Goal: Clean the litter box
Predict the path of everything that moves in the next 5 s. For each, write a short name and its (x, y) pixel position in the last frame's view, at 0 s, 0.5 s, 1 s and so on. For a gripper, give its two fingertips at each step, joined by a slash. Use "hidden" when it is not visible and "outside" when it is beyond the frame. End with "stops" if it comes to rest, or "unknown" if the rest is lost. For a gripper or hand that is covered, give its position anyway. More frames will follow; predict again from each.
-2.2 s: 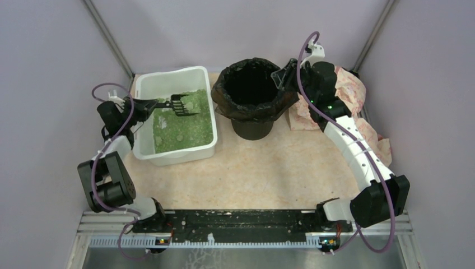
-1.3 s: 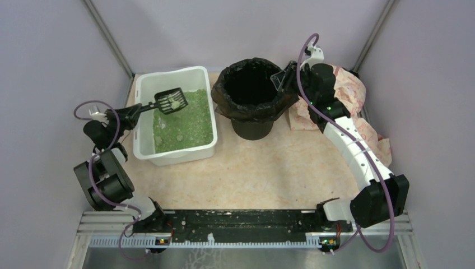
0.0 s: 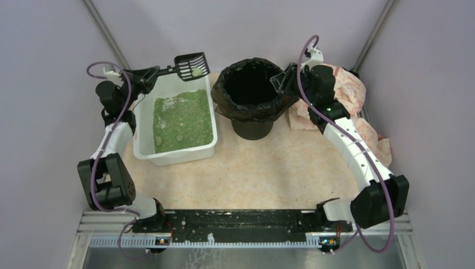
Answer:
black slotted litter scoop: (185, 68) (221, 62) (244, 60) (223, 57) (181, 55) (177, 80) (173, 104) (177, 120) (190, 116) (200, 113) (187, 108)
white litter box with green litter: (175, 115) (175, 115) (175, 115) (175, 115) (175, 115) (175, 115) (175, 115) (176, 116) (181, 118) (184, 120) (180, 120)
green litter clump: (197, 72) (230, 70) (253, 78) (258, 90) hidden hidden hidden hidden hidden hidden hidden
robot's left gripper: (158, 68)/(158, 67) (200, 54)/(201, 53) (224, 48)/(226, 48) (226, 47)/(228, 48) (149, 51)/(150, 50) (144, 91)/(146, 89) (148, 110)/(150, 109) (167, 112)/(168, 111) (178, 100)/(178, 99) (182, 108)/(182, 107) (169, 98)/(170, 97)
robot's right gripper: (272, 78)/(279, 79) (276, 78)/(284, 79) (289, 74)/(296, 75) (285, 76)/(293, 77) (283, 78)/(291, 79) (280, 79)/(288, 80) (277, 80)/(284, 82) stops

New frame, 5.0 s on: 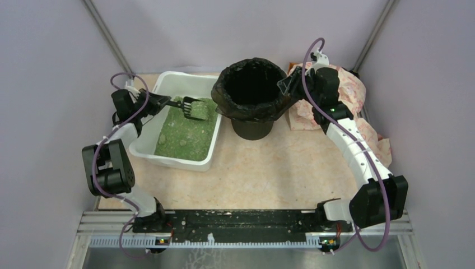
black slotted litter scoop: (189, 108) (171, 111) (157, 108) (162, 124) (167, 140) (185, 147) (191, 147) (187, 135) (178, 121) (173, 115) (170, 112)
green litter clump: (183, 142) (183, 142) (183, 142) (183, 142) (183, 142) hidden hidden (197, 129) (191, 119) (185, 111) (181, 108)
robot's left gripper: (170, 99)/(171, 97) (156, 100)/(157, 99) (146, 95)/(148, 94) (153, 121)/(155, 121) (158, 124)/(160, 124) (177, 137)/(178, 136) (181, 137)/(181, 136) (169, 119)/(169, 118) (161, 114)/(162, 112) (147, 109)/(146, 107) (147, 106)/(147, 105)
robot's right gripper: (279, 83)/(286, 84) (279, 81)/(286, 83) (277, 77)/(284, 78) (276, 71)/(283, 72) (276, 78)/(283, 79) stops

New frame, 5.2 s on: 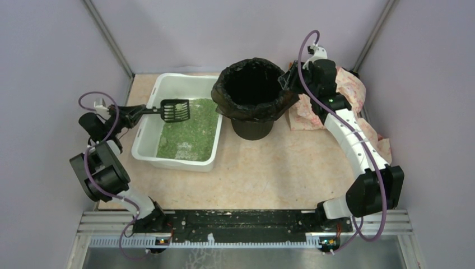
black slotted litter scoop: (168, 111) (168, 91) (190, 62) (226, 53) (245, 53) (247, 54) (215, 60) (163, 67) (179, 105) (187, 119) (189, 122)
green litter clump: (179, 107) (178, 87) (201, 60) (239, 62) hidden hidden hidden hidden hidden hidden hidden
robot's left gripper: (144, 107)/(144, 105) (141, 91)/(140, 90) (159, 52)/(158, 51) (211, 38)/(211, 37) (228, 40)/(229, 41) (234, 40)/(235, 42) (174, 36)/(175, 36) (136, 69)/(137, 68) (160, 106)/(160, 104) (167, 111)/(168, 109) (155, 110)/(165, 96)
robot's right gripper: (279, 78)/(287, 79) (280, 79)/(288, 80) (285, 76)/(292, 77) (293, 74)/(301, 74) (297, 79)/(305, 80) (295, 80)/(303, 81) (294, 84)/(302, 84) (293, 85)/(301, 86) (291, 87)/(299, 88) (292, 90)/(299, 91) (291, 92)/(299, 93)

